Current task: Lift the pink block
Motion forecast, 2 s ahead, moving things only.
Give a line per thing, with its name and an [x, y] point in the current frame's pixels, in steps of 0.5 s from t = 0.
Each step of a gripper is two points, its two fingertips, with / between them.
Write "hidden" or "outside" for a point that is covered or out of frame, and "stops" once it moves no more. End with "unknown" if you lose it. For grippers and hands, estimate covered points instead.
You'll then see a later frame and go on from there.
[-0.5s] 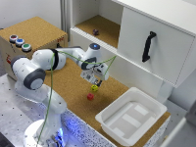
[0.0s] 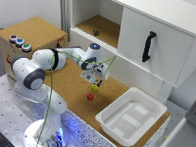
gripper: [101, 80]/[92, 75] [101, 80]/[92, 75] [101, 84]/[92, 79] [99, 91]/[90, 86] [98, 95]/[88, 90]

